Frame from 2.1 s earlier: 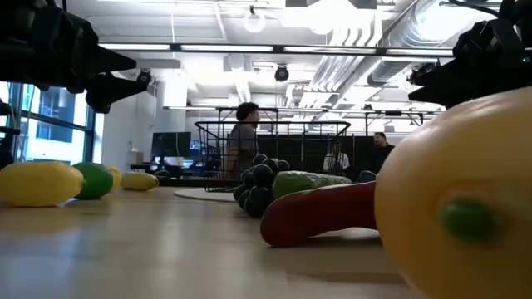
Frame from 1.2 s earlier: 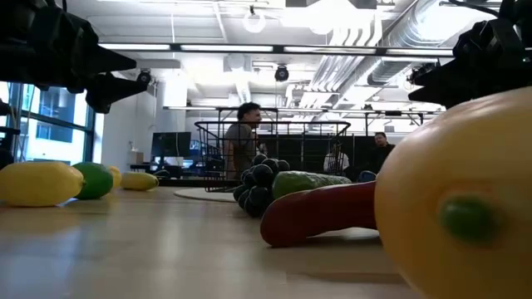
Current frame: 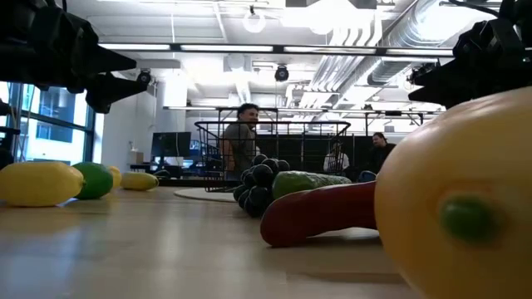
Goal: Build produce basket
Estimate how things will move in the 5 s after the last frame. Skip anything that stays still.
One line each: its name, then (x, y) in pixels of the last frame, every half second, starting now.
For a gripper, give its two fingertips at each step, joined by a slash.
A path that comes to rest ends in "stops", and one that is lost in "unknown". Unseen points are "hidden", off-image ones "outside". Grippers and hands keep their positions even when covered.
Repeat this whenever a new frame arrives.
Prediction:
robot's left gripper: (147, 88)/(137, 68) (147, 88)/(137, 68) (146, 96)/(144, 63) (148, 61)/(142, 24) (128, 46)/(123, 10) (133, 36)/(126, 1) (106, 51)/(96, 17) (76, 65)/(56, 33) (42, 77)/(0, 44) (39, 111)/outside (48, 137)/outside

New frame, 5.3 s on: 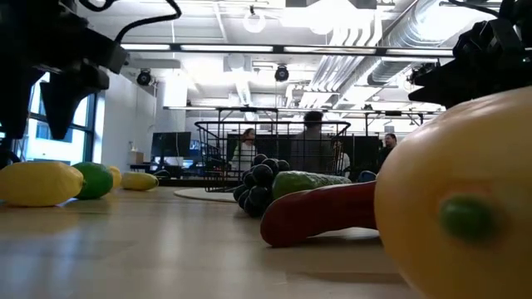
small orange fruit: hidden hidden hidden hidden hidden hidden (44, 129) (104, 108) (180, 81) (226, 76) (228, 101)
robot's left gripper: (57, 139)/(15, 139) (40, 156)/outside (30, 180)/outside (46, 184)/(7, 189) (35, 187)/(9, 189) (20, 184)/(4, 184) (48, 141)/(38, 140) (124, 88)/(126, 85) (205, 69)/(211, 66) (235, 80)/(241, 77) (242, 126)/(249, 125)

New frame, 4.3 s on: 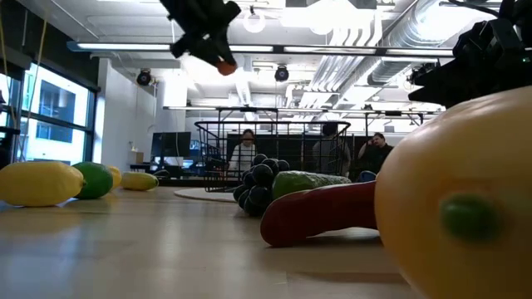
small orange fruit: (225, 66) (227, 91) (229, 116) (231, 141) (229, 146) (233, 162) (236, 180) stops
robot's left gripper: (227, 68)/(234, 65) (241, 110)/(248, 108) (240, 136)/(246, 135) (229, 142)/(236, 141) (227, 144)/(236, 142) (227, 142)/(238, 139) (234, 119)/(245, 113) (229, 89)/(237, 78) (215, 79)/(223, 67) (185, 92)/(190, 81) (178, 75)/(182, 61)
robot's right gripper: (413, 85)/(408, 97) (411, 84)/(408, 99) (410, 84)/(408, 99) (410, 84)/(408, 99) (410, 84)/(408, 99) (410, 84)/(408, 99) (418, 66)/(416, 81) (446, 78)/(447, 94) (474, 114)/(482, 128) (499, 148)/(511, 155) (526, 186)/outside

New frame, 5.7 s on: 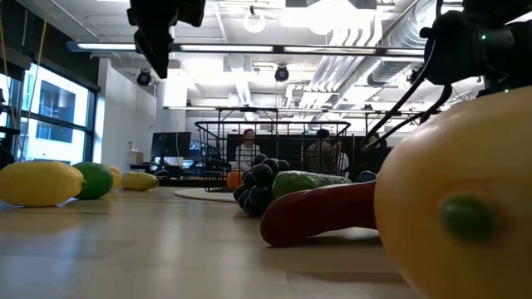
orange carrot: hidden hidden (382, 66) (322, 54) (304, 90) (292, 122) (299, 141) (304, 146) (308, 164) (310, 176) (310, 176)
robot's left gripper: (163, 78)/(164, 67) (158, 77)/(159, 70) (144, 75)/(148, 71) (143, 75)/(150, 71) (144, 75)/(151, 70) (144, 75)/(151, 70) (143, 73)/(152, 63) (139, 73)/(156, 59) (135, 67)/(151, 49) (124, 59)/(148, 42) (93, 102)/(125, 92)
robot's right gripper: outside (473, 148)/(474, 148) (367, 65)/(367, 66) (313, 50)/(313, 51) (292, 88)/(292, 88) (296, 131)/(296, 131) (301, 149)/(301, 149) (306, 150)/(306, 151) (308, 150)/(308, 152) (302, 127)/(303, 131) (299, 105)/(300, 109)

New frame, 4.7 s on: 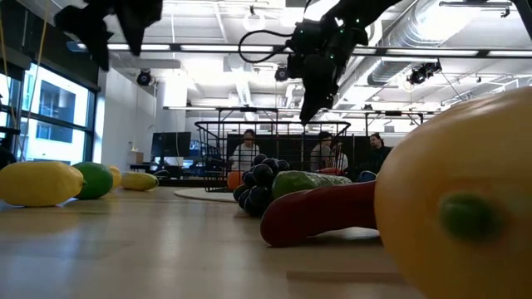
green lime: (90, 180) (90, 180) (91, 180) (92, 181) (121, 159) (170, 123) (218, 87) (233, 106) (235, 129) (234, 131) hidden
robot's left gripper: (106, 72)/(133, 59) (82, 122)/(116, 115) (71, 156)/(108, 152) (64, 179)/(99, 185) (94, 175)/(111, 175) (180, 117)/(196, 113) (213, 91)/(225, 88) (231, 113)/(239, 110) (231, 133)/(238, 131) (229, 133)/(239, 131) (229, 125)/(238, 122)
robot's right gripper: (302, 119)/(304, 123) (300, 102)/(301, 106) (302, 103)/(303, 107) (302, 104)/(304, 107) (309, 106)/(310, 109) (315, 92)/(317, 95) (316, 88)/(320, 92) (319, 89)/(325, 94) (341, 96)/(348, 100) (369, 97)/(376, 97) (387, 73)/(396, 73)

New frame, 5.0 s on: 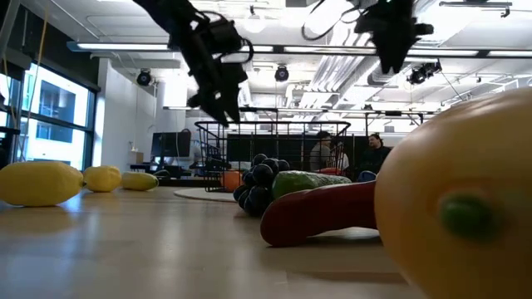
tan potato: hidden hidden hidden hidden hidden hidden (388, 148) (353, 97) (315, 81) (293, 115) (300, 144)
robot's left gripper: (229, 125)/(238, 122) (240, 93)/(249, 88) (240, 90)/(250, 85) (240, 90)/(250, 85) (240, 90)/(250, 85) (238, 91)/(248, 86) (229, 96)/(239, 92) (227, 97)/(238, 92) (213, 105)/(224, 100) (196, 108)/(208, 105) (193, 109)/(205, 106)
robot's right gripper: (387, 73)/(396, 73) (409, 76)/(423, 78) (405, 110)/(423, 117) (402, 143)/(416, 149) (410, 173)/(424, 174) (417, 181)/(426, 181) (403, 147)/(413, 148) (355, 94)/(364, 97) (314, 74)/(319, 78) (298, 118)/(303, 122) (308, 144)/(313, 147)

